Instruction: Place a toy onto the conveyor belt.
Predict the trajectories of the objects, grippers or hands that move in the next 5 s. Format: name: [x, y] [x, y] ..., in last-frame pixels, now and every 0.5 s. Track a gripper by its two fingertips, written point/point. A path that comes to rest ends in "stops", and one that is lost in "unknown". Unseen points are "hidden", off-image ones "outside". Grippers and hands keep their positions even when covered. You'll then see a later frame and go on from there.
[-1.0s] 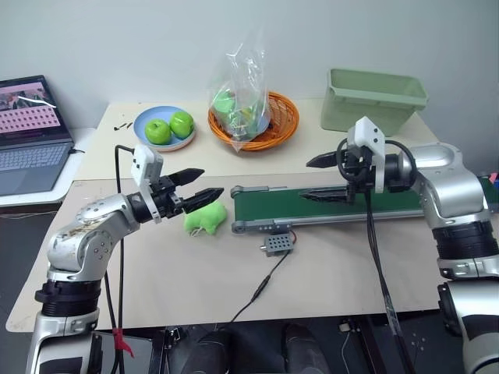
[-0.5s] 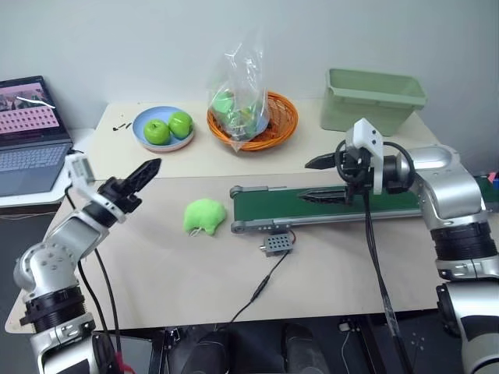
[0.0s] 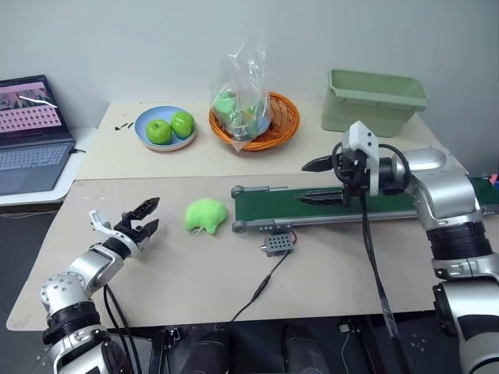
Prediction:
green plush toy: [205, 215] [206, 215] [205, 213] [203, 207] [201, 200] [199, 193] [228, 192] [260, 199] [285, 202] [324, 198] [370, 198]
left gripper: [160, 197]/[159, 219] [189, 207]/[186, 227] [198, 210]/[194, 224] [195, 210]/[194, 214] [192, 206]/[193, 206] [190, 203]/[192, 198] [218, 201]/[222, 195] [249, 205]/[252, 200] [254, 204]/[252, 175] [233, 207]/[214, 181] [204, 161]/[225, 182]
right gripper: [301, 169]/[295, 198] [307, 168]/[301, 198] [308, 170]/[302, 199] [307, 170]/[302, 200] [306, 171]/[301, 201] [305, 172]/[300, 202] [310, 173]/[303, 202] [317, 173]/[307, 201] [319, 175]/[310, 202] [322, 172]/[311, 199] [306, 168]/[299, 196]

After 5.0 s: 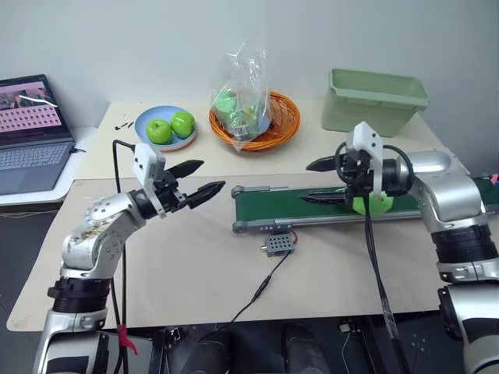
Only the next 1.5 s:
green plush toy: [370, 198] [409, 195] hidden [481, 189]
left gripper: [204, 161]/[225, 182] [212, 172]/[232, 190] [214, 168]/[233, 186] [214, 168]/[233, 186]

